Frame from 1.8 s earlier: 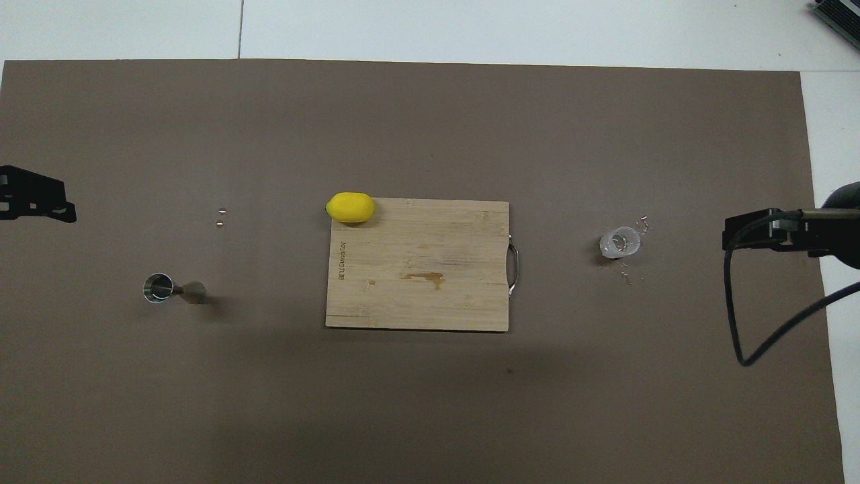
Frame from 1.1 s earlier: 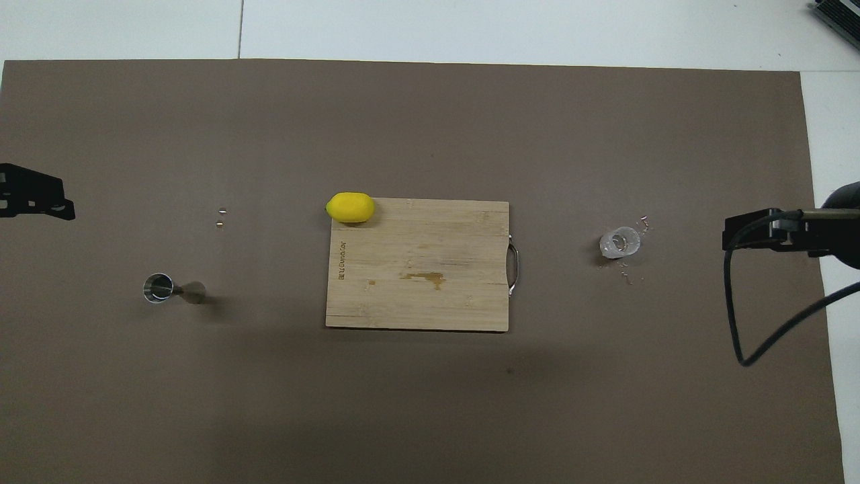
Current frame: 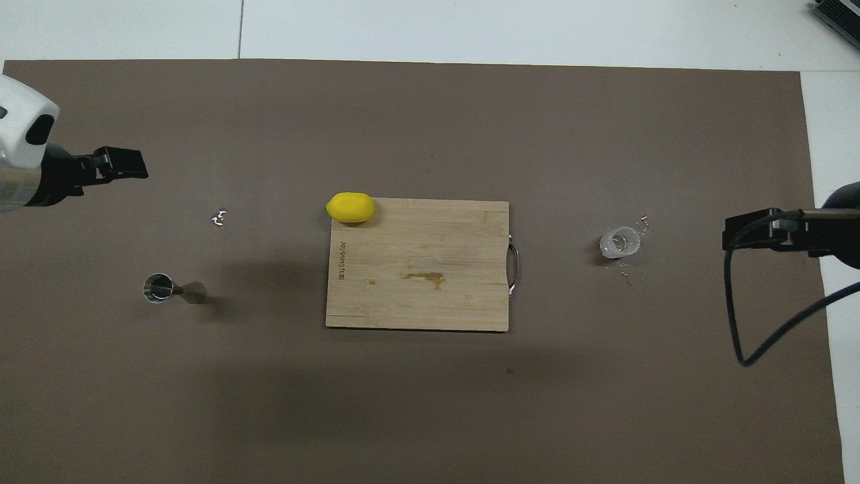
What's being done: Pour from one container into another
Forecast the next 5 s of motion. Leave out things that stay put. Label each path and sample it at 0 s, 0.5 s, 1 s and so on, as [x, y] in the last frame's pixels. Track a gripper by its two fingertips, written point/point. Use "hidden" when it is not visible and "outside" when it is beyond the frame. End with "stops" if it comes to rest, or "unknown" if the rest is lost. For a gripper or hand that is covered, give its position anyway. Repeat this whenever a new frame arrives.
robot's left gripper: [144, 168]/[84, 185] [166, 166]/[111, 182] [240, 213]/[184, 220] [303, 251]/[245, 248] [249, 234]/[196, 238] [142, 230]/[110, 218] [107, 264]/[101, 224] [128, 275]/[128, 224] [143, 308]/[146, 254] [153, 319]/[154, 267] [156, 315]/[153, 264]

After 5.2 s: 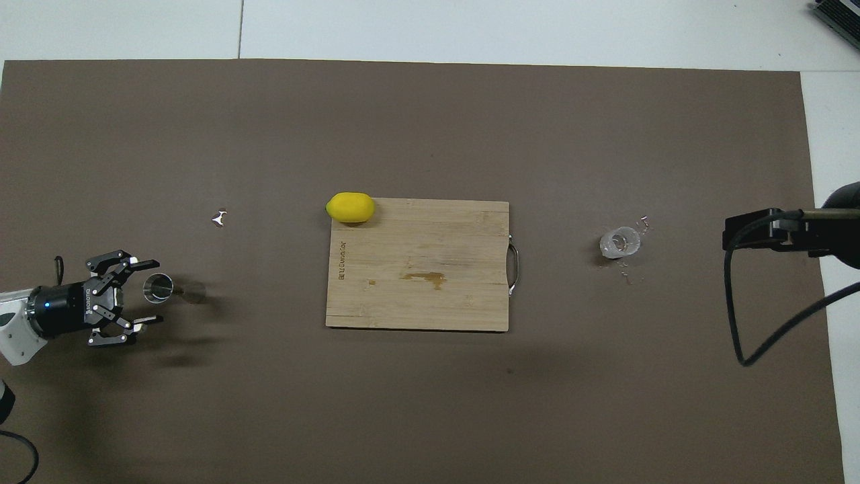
metal jigger: [163, 288] [164, 285] [180, 279] [268, 259] [360, 251] [429, 252] [432, 249] [423, 246] stops
robot's left gripper: [158, 315]/[154, 264] [165, 298]/[162, 270] [179, 292]/[177, 264] [267, 271]/[268, 242] [366, 266]/[366, 236] [451, 264]/[445, 235] [438, 256]/[431, 228] [432, 256]/[424, 229] [420, 260]/[406, 216] [378, 253]/[363, 204] [332, 276]/[326, 224]
robot's right gripper: [803, 248]/[724, 242] [803, 248]/[724, 242] [803, 248]/[724, 242] [803, 248]/[724, 242] [804, 256]/[730, 237] [778, 268]/[727, 220] [737, 261]/[712, 205] [694, 253]/[680, 203] [664, 256]/[655, 209] [630, 267]/[623, 223] [606, 268]/[599, 226]

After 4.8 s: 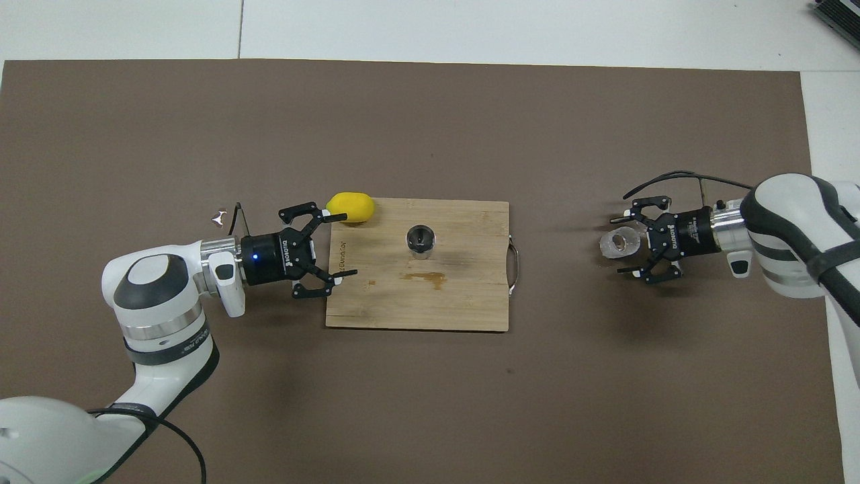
small clear cup: [619, 243] [619, 243] [608, 234] [583, 223] [515, 214] [478, 217] [455, 225] [449, 222] [451, 216] hidden hidden
robot's left gripper: [356, 266]/[346, 215] [272, 298]/[278, 245] [182, 295]/[200, 242] [123, 277]/[150, 223] [109, 262]/[131, 202] [90, 262]/[91, 195] [96, 254]/[57, 211] [60, 249]/[0, 222] [46, 247]/outside [51, 246]/outside [52, 233]/outside
robot's right gripper: [611, 269]/[604, 224] [606, 262]/[601, 232] [609, 252]/[606, 227] [563, 237]/[562, 209] [498, 232]/[500, 204] [459, 241]/[458, 212] [451, 247]/[445, 219] [452, 239]/[443, 210] [455, 229]/[445, 202] [450, 231]/[437, 205] [448, 233]/[432, 208]

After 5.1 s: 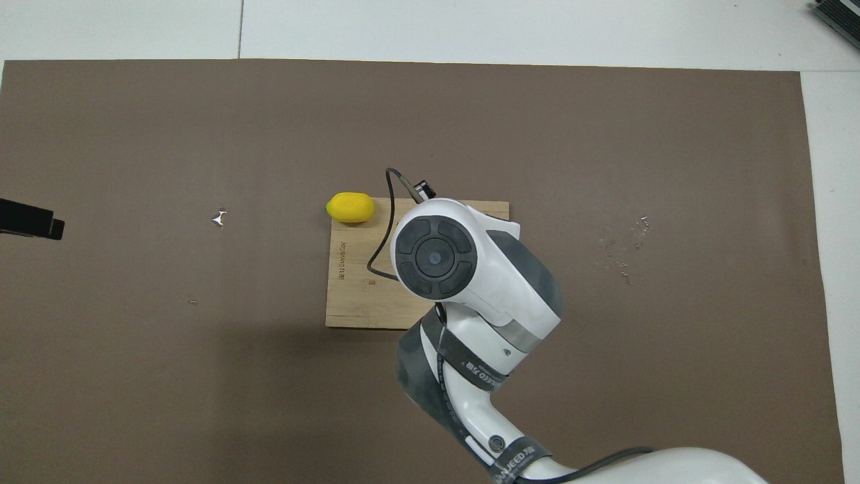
small clear cup: hidden hidden hidden hidden hidden [536, 198] [548, 198] [601, 217] [621, 238] stops
robot's right gripper: [449, 232]/[433, 207] [449, 230]/[432, 206] [445, 233]/[428, 209] [441, 238]/[426, 213] [450, 236]/[439, 209] [490, 222]/[485, 195] [568, 223]/[565, 197] [606, 245]/[601, 220] [609, 258]/[603, 229] [632, 253]/[624, 205] [638, 263]/[607, 224]

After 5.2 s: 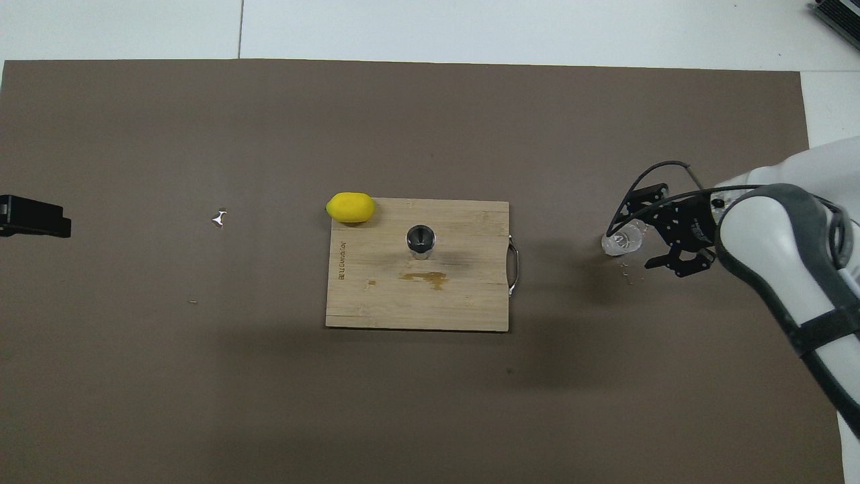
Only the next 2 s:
robot's right gripper: [636, 266]/[594, 239] [659, 233]/[605, 219] [720, 226]/[654, 213] [756, 231]/[683, 219] [756, 229]/[683, 225]

